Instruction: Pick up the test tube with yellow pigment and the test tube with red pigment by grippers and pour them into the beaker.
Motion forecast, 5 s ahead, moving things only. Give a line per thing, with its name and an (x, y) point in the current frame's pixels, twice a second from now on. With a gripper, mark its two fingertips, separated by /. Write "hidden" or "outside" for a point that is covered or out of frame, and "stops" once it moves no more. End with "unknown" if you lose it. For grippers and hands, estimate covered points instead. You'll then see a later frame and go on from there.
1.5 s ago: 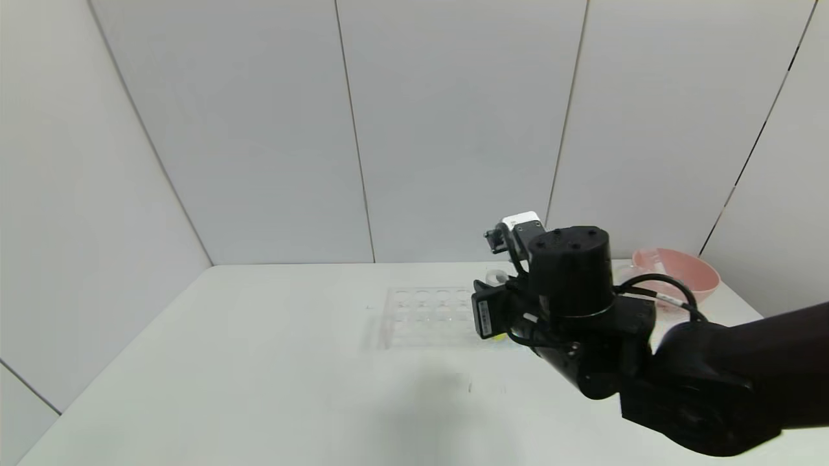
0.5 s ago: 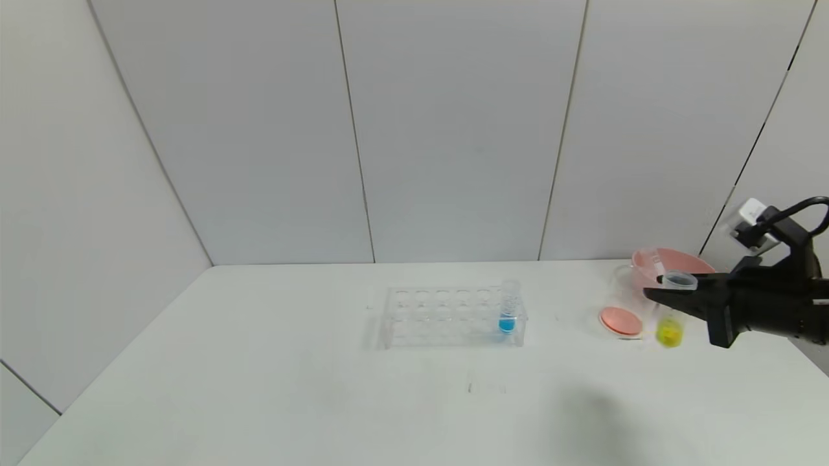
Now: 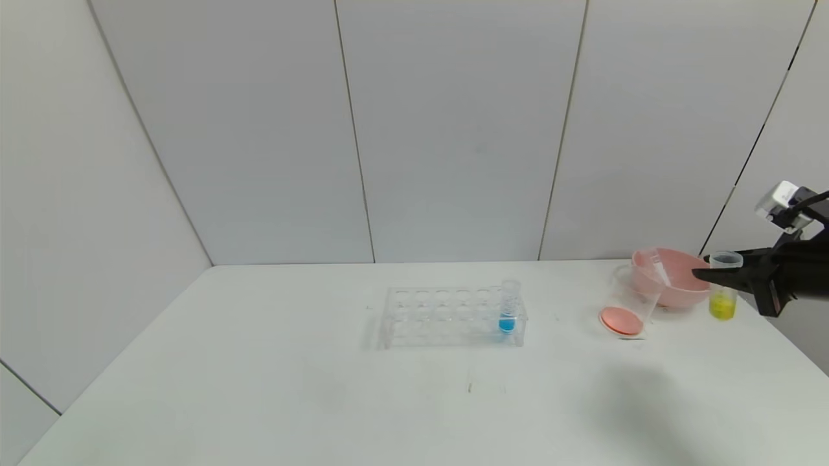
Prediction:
test tube with yellow pigment: (724, 286) (722, 277) (720, 268) (713, 259) (700, 256) stops
robot's right gripper: (701, 274)/(710, 263) (698, 271)/(704, 259) (691, 265)/(696, 253) (686, 257)/(690, 245) (668, 259)/(671, 246) (680, 260)/(681, 246) (678, 265)/(677, 250) (675, 271)/(674, 256) (680, 270)/(678, 255) (675, 274)/(672, 259) (674, 275)/(670, 260)

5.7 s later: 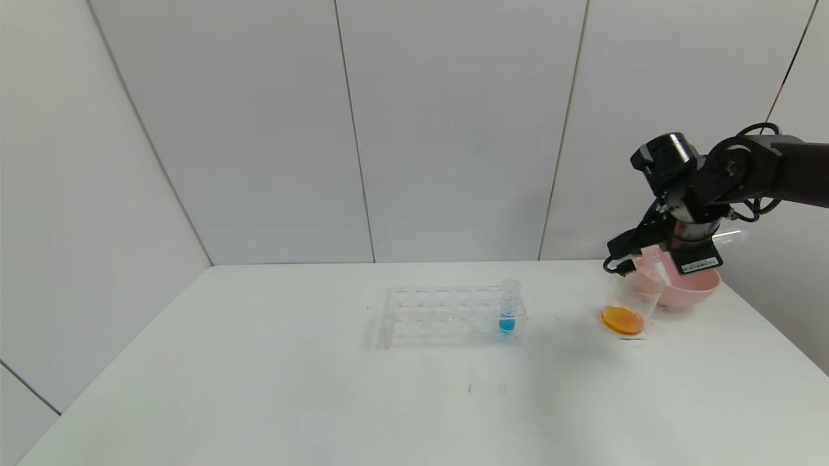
test tube with yellow pigment: (706, 246) (705, 245) (701, 250) (696, 255) (700, 248) (711, 229) (703, 202) (709, 238) (707, 247) (698, 251) (688, 271)
robot's right gripper: (683, 260)/(676, 245) (682, 258)/(674, 243) (679, 257)/(672, 242) (673, 256)/(671, 241) (681, 260)/(689, 248) (690, 205)/(706, 200) (698, 179)/(716, 180) (708, 216)/(726, 217) (702, 227)/(719, 228) (692, 231)/(709, 232) (678, 232)/(716, 234)

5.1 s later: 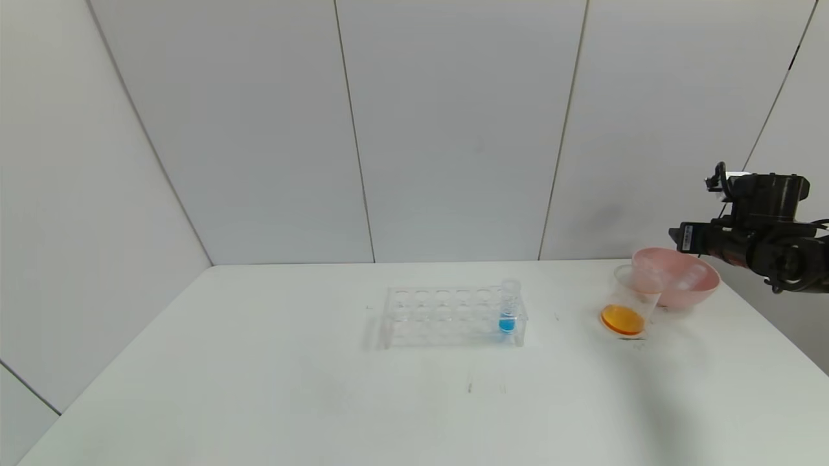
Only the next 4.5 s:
robot's right gripper: (676, 232)/(718, 234) (657, 233)/(709, 235) (618, 218)/(675, 218) (664, 199)/(734, 198) (809, 177)/outside outside stops

